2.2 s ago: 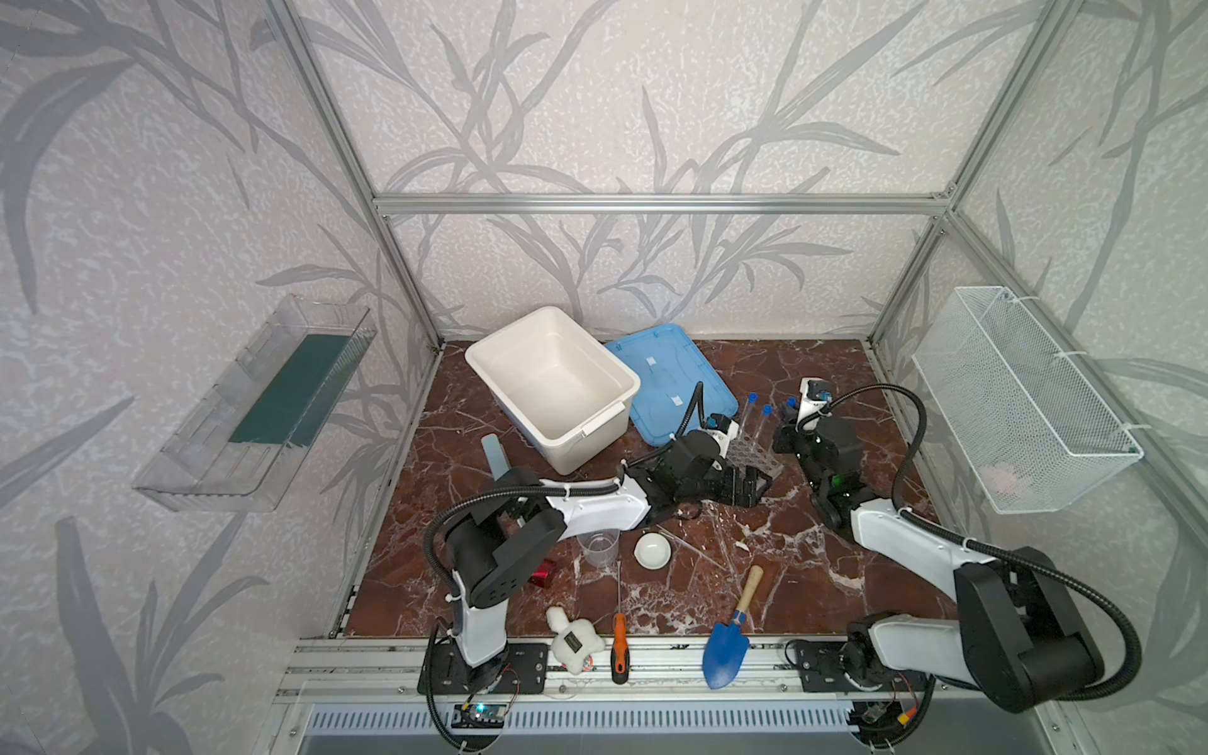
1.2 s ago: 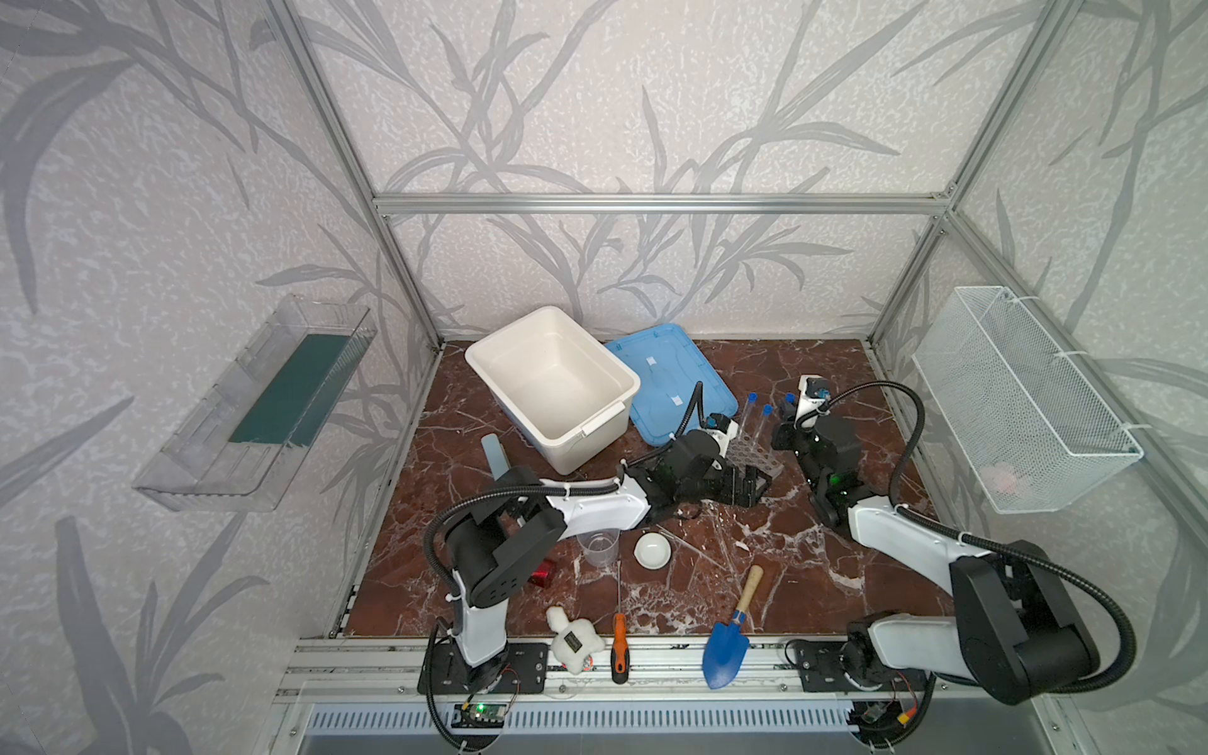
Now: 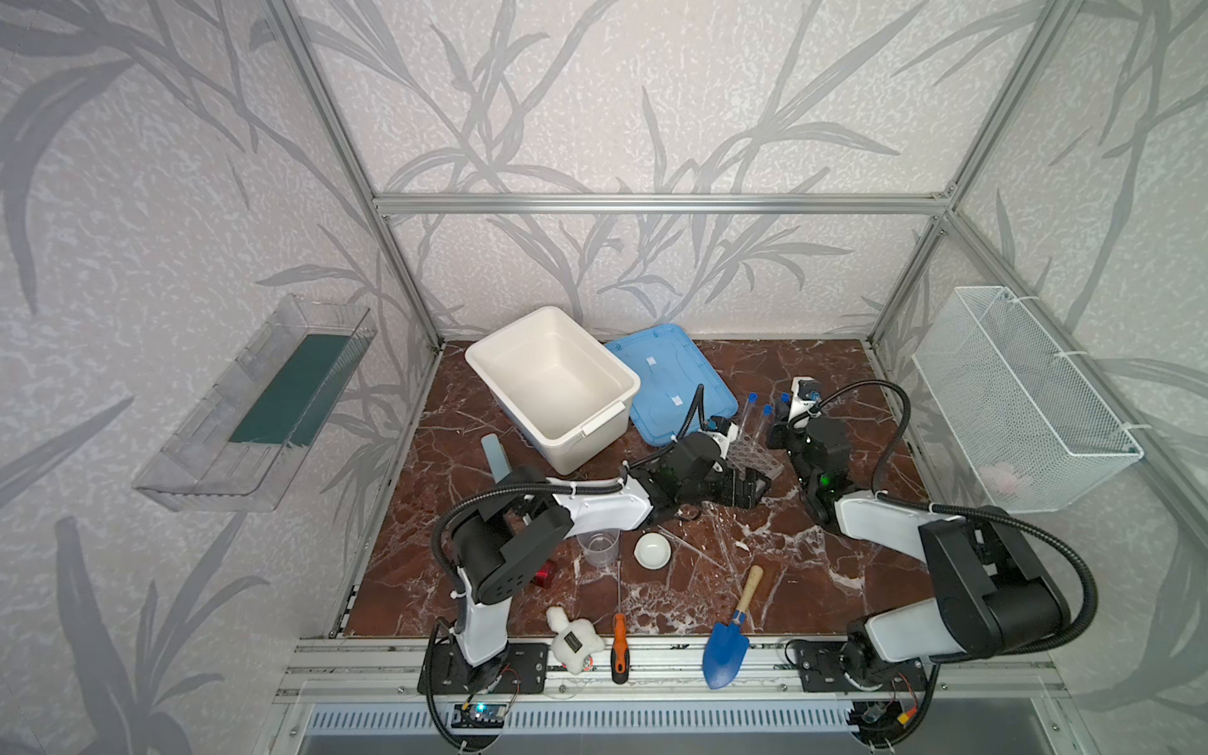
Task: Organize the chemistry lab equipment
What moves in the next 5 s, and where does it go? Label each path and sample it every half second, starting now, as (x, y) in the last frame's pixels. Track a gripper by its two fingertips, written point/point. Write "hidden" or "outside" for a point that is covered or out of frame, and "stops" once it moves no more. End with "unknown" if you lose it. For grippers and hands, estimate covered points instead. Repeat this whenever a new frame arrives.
blue-capped test tube: (776, 425) (774, 428) (774, 432) (774, 439) (776, 444) (780, 450) stops
robot's left gripper: (732, 476)/(771, 485) (732, 476)/(771, 485) (731, 474)/(770, 483) (725, 479)/(763, 487) (726, 478)/(764, 486) (732, 463)/(771, 470) (729, 463)/(769, 470) (728, 463)/(768, 471) (726, 464)/(767, 472) (728, 457)/(770, 463) (730, 452)/(772, 459)
robot's right gripper: (778, 401)/(787, 401) (776, 405)/(786, 405) (775, 410)/(784, 410) (771, 417)/(779, 416) (774, 424)/(783, 423) (782, 430)/(795, 430) (782, 436)/(800, 437) (783, 436)/(804, 439) (781, 443)/(805, 446) (811, 410)/(845, 419) (802, 403)/(830, 409)

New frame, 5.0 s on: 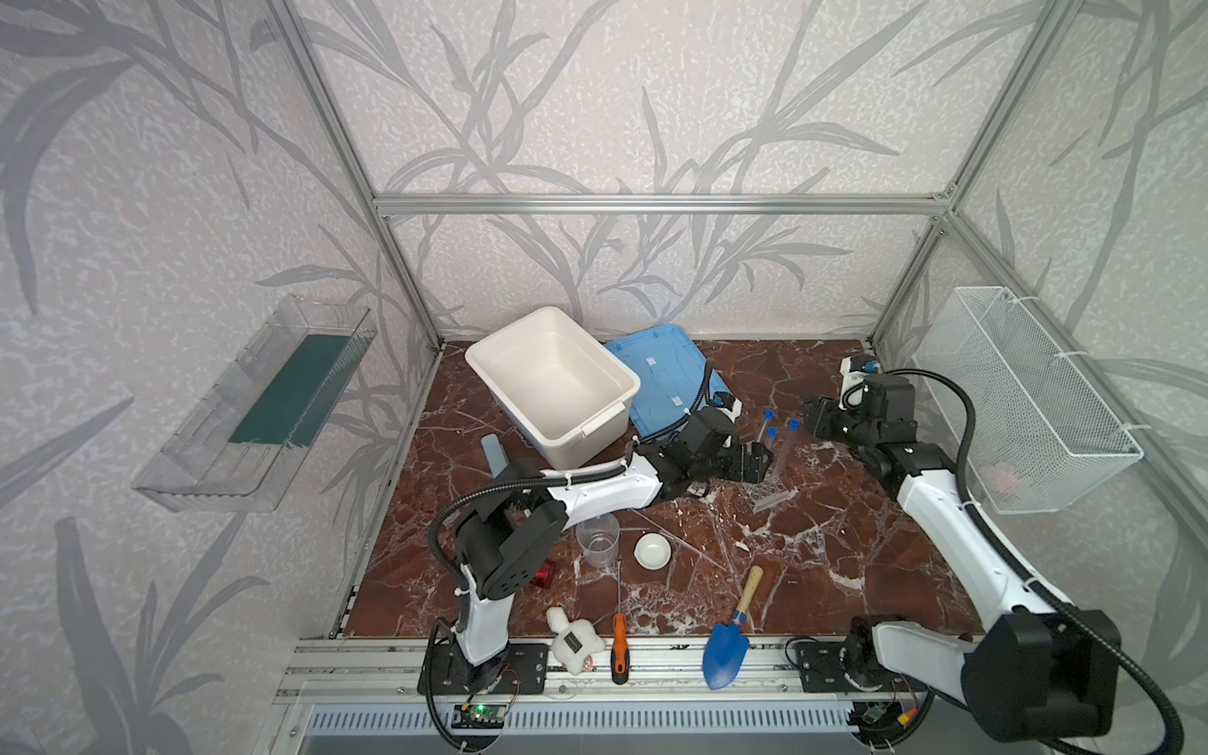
white plastic bin: (553, 387) (553, 387) (553, 387) (553, 387) (553, 387) (553, 387) (553, 387) (561, 385) (536, 389) (521, 396) (524, 394)
robot's left gripper: (730, 451)/(772, 458) (730, 453)/(772, 460) (731, 456)/(773, 462) (726, 446)/(770, 453) (605, 370)/(655, 365) (511, 411)/(549, 391) (500, 417)/(525, 399) (510, 408)/(517, 400) (501, 420)/(504, 414) (507, 433)/(508, 425) (523, 435)/(526, 411)
robot's right gripper: (801, 403)/(828, 409) (793, 413)/(818, 418) (790, 429)/(816, 433) (794, 414)/(839, 421) (739, 435)/(782, 413) (666, 471)/(703, 433) (647, 467)/(684, 429) (644, 461)/(680, 423) (624, 461)/(660, 428) stops

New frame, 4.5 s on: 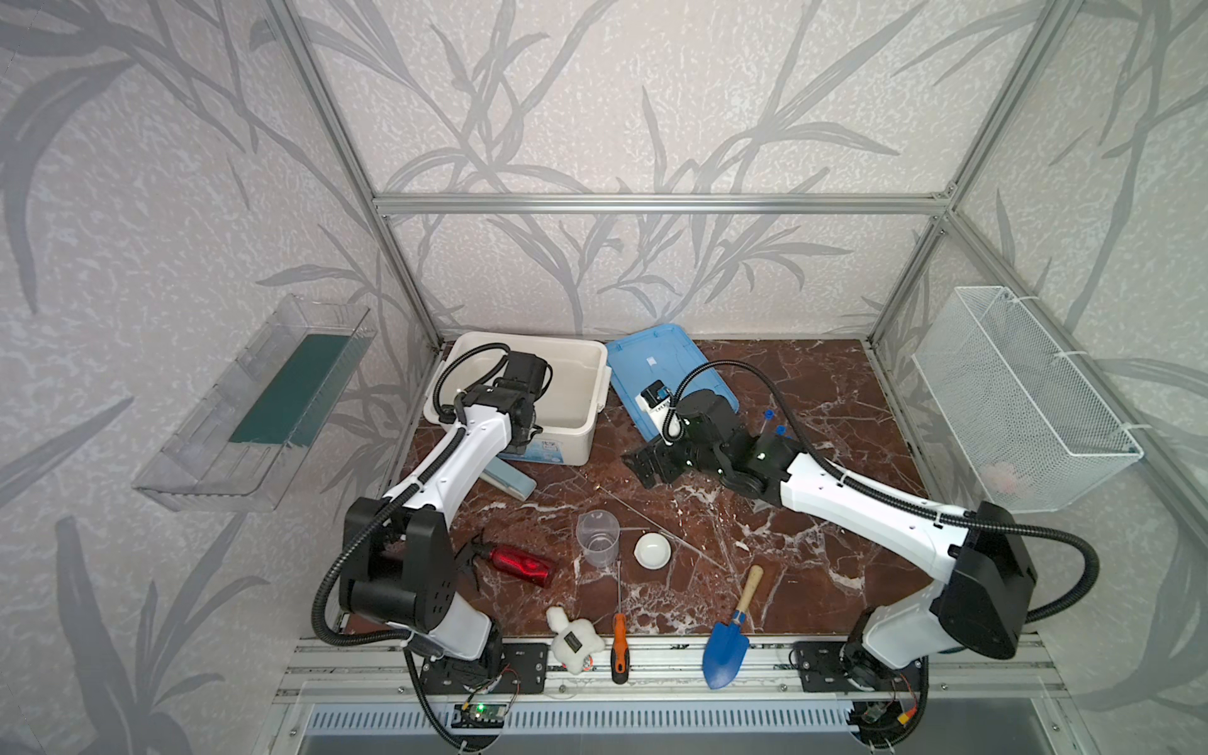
clear beaker: (598, 538) (598, 538) (598, 538) (598, 538) (598, 538) (598, 538) (598, 538) (598, 538) (602, 538) (606, 527) (583, 416)
robot's left gripper: (507, 433)/(508, 425) (523, 435)/(526, 411) (555, 434)/(567, 397) (582, 418)/(599, 383) (591, 410)/(622, 380) (583, 472)/(637, 465) (575, 532)/(629, 531) (576, 533)/(627, 526) (571, 535)/(611, 529) (581, 518)/(614, 513) (559, 402)/(592, 393)
robot's right gripper: (622, 458)/(660, 429) (625, 459)/(664, 430) (632, 456)/(673, 427) (645, 451)/(687, 423) (666, 447)/(710, 420) (696, 475)/(740, 447) (697, 502)/(738, 474) (684, 502)/(725, 475) (683, 507)/(723, 481) (678, 502)/(718, 476) (633, 432)/(672, 408)

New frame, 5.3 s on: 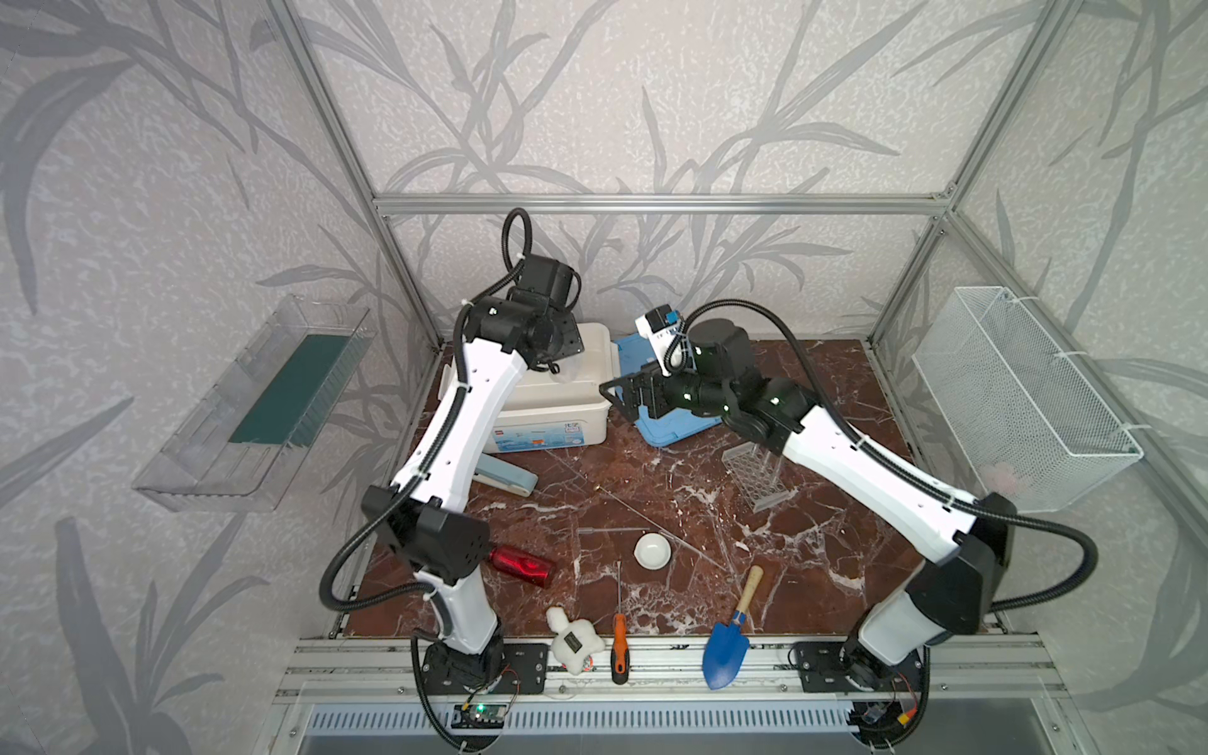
clear beaker: (562, 359) (515, 354) (513, 366) (511, 378) stops
robot's left gripper: (538, 350)/(569, 339) (494, 349)/(522, 339) (485, 364)/(514, 354) (487, 377)/(514, 367) (491, 377)/(521, 366) (489, 379)/(528, 365) (489, 366)/(530, 351) (525, 335)/(575, 325) (580, 423)/(631, 434) (634, 522)/(675, 553) (640, 533)/(678, 565)
robot's right gripper: (602, 388)/(641, 370) (545, 364)/(577, 346) (542, 377)/(572, 359) (548, 396)/(578, 378) (547, 397)/(577, 379) (549, 399)/(578, 382) (552, 392)/(582, 373) (606, 415)/(639, 391) (687, 498)/(719, 464) (709, 534)/(738, 498) (714, 544)/(743, 509)

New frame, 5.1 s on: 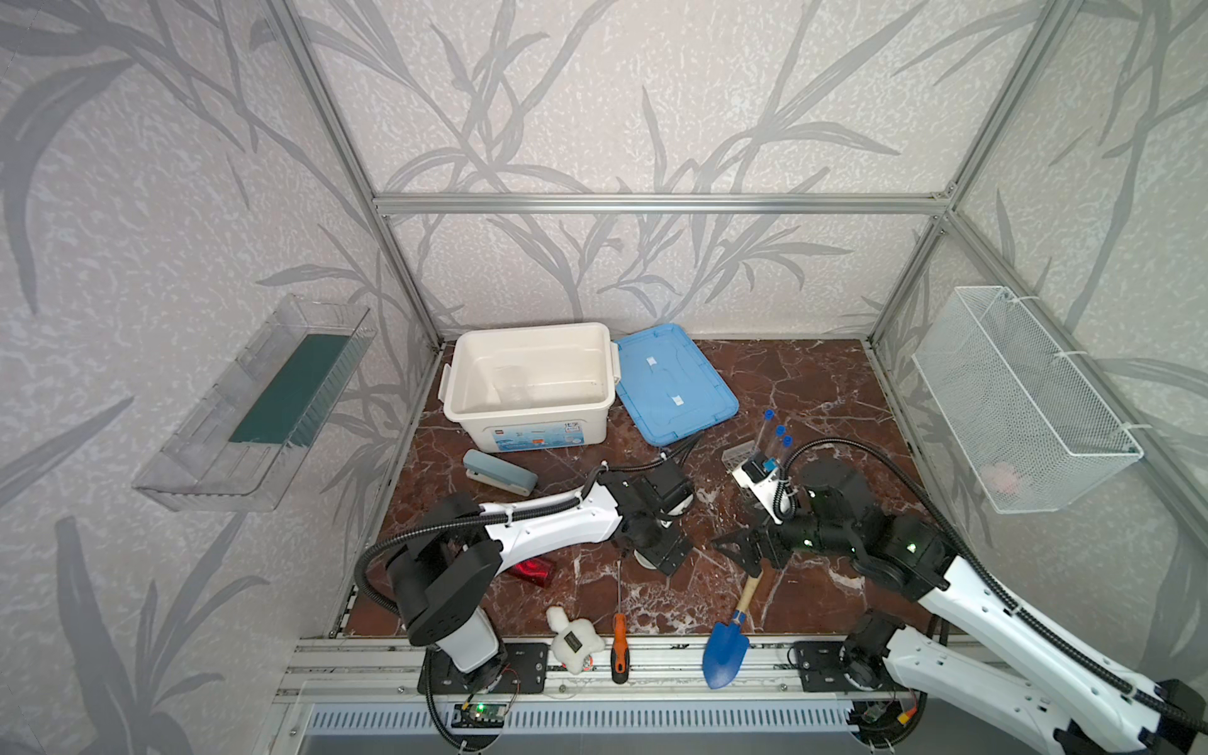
robot's left gripper: (642, 532)/(680, 564) (643, 537)/(677, 564) (640, 541)/(669, 564) (642, 542)/(667, 560) (640, 529)/(668, 544) (598, 421)/(630, 422) (528, 373)/(558, 367) (498, 391)/(527, 386) (498, 408)/(527, 405) (500, 428)/(527, 425) (500, 433)/(527, 431)
robot's right gripper: (714, 544)/(743, 509) (712, 544)/(741, 510) (711, 544)/(740, 511) (710, 543)/(739, 510) (707, 539)/(737, 506) (673, 464)/(708, 436) (589, 394)/(622, 375) (533, 409)/(566, 384) stops

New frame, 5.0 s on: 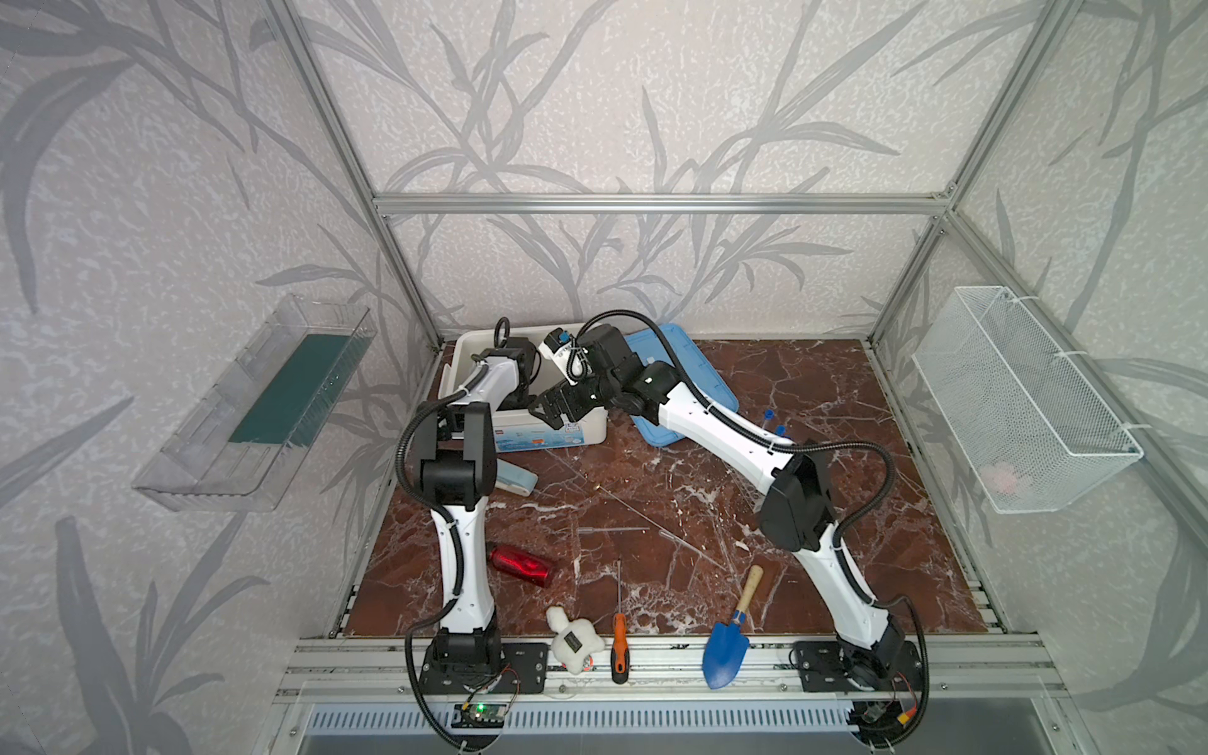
thin metal spatula: (661, 527) (661, 527) (661, 527) (661, 527) (661, 527) (661, 527) (661, 527) (660, 525) (658, 515) (650, 495) (643, 469)
robot's left gripper: (500, 433)/(527, 431) (496, 433)/(530, 430) (485, 403)/(529, 397) (503, 356)/(555, 352) (582, 412)/(610, 454) (632, 469)/(632, 510) (634, 502)/(633, 522) (637, 507)/(636, 518) (638, 507)/(638, 511) (640, 504)/(640, 506) (634, 501)/(634, 502)
robot's right gripper: (530, 409)/(563, 386) (530, 409)/(564, 387) (533, 407)/(567, 383) (584, 397)/(622, 366) (693, 447)/(729, 415) (702, 500)/(730, 464) (699, 498)/(727, 464) stops

